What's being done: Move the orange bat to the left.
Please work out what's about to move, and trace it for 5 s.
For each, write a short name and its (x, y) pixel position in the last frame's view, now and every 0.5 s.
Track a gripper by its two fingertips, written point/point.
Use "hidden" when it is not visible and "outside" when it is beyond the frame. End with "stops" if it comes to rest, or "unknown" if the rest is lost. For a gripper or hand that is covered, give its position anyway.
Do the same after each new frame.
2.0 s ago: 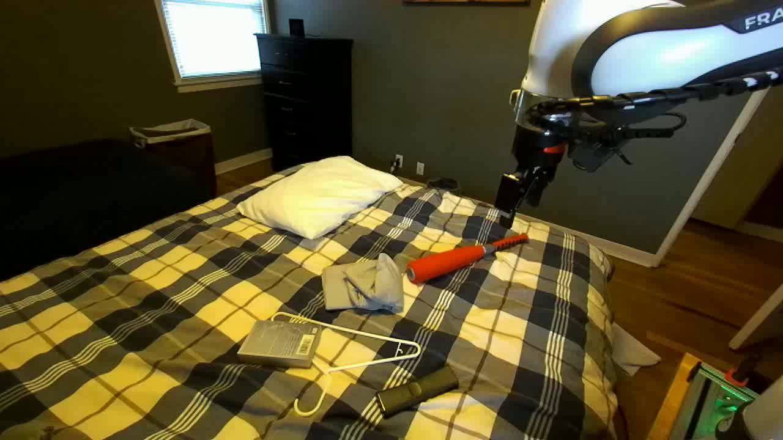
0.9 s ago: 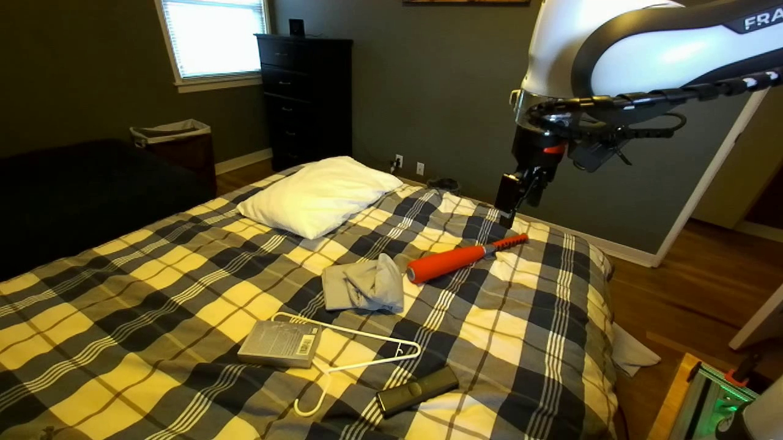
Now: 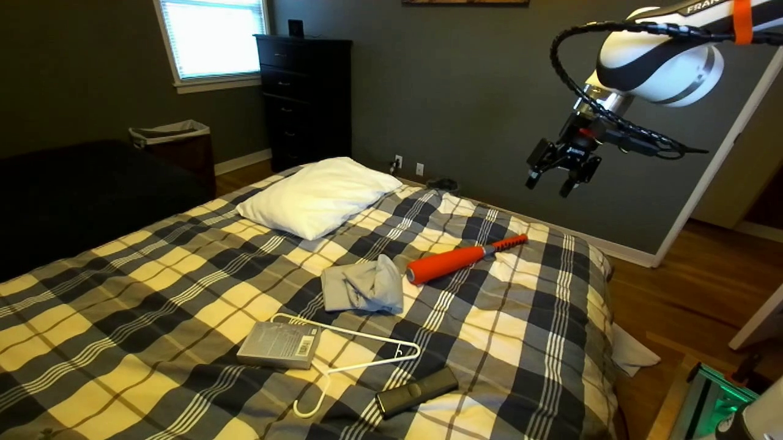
gripper: (561, 195)/(530, 188) (549, 193)/(517, 181) (536, 187)/(508, 169) (527, 191)/(501, 173) (523, 198)/(498, 181) (521, 212)/(502, 199) (518, 210)/(500, 197) (503, 223)/(489, 211) (512, 244)/(494, 236) (505, 241)/(487, 233) (487, 249)/(469, 240)

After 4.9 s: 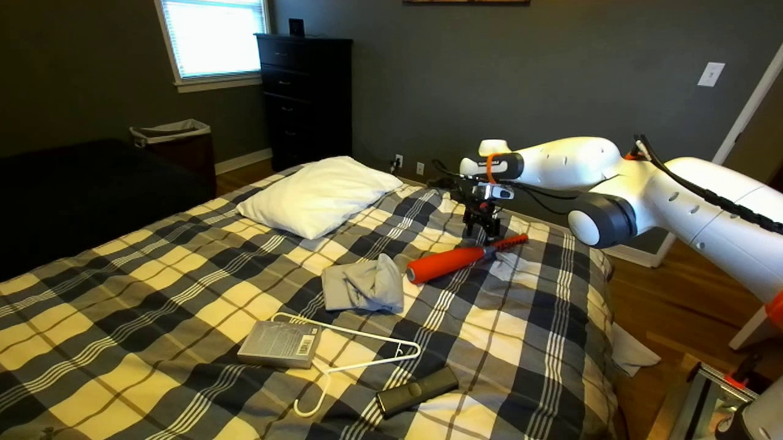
orange bat: (460, 258) (460, 258) (459, 257) (444, 245) (431, 232) (426, 221) (429, 219) (435, 246) (415, 229) (384, 235) (353, 240)
gripper: (488, 245)/(471, 236) (488, 256)/(471, 246) (482, 257)/(472, 249) (472, 247)/(464, 242) (448, 218)/(439, 213) (452, 211)/(445, 203) (449, 207)/(442, 198) (453, 229)/(444, 222) (428, 213)/(419, 205) (373, 209)/(363, 201) (349, 228)/(338, 221)

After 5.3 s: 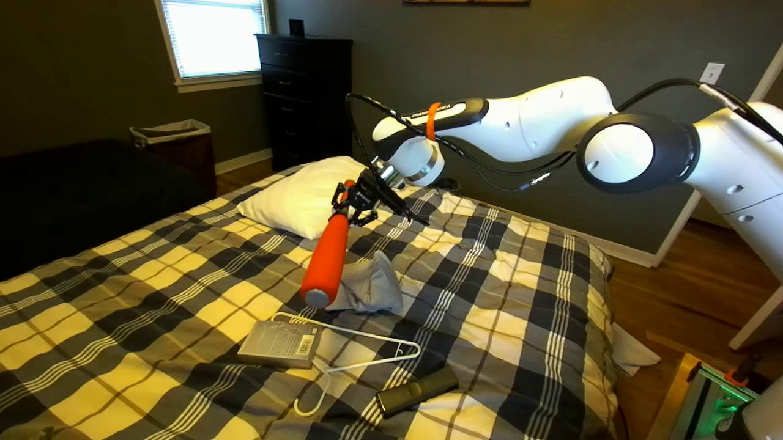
orange bat: (333, 244) (294, 282) (292, 316) (305, 324) (318, 333) (331, 347) (337, 351) (338, 350) (331, 364) (329, 365) (329, 371)
gripper: (340, 232)/(329, 223) (306, 266)/(294, 258) (320, 293)/(306, 289) (330, 291)/(316, 289) (335, 297)/(320, 298) (322, 310)/(306, 316) (317, 316)/(304, 327) (315, 318)/(303, 331) (302, 340)/(290, 356) (306, 346)/(297, 362) (308, 351)/(300, 367)

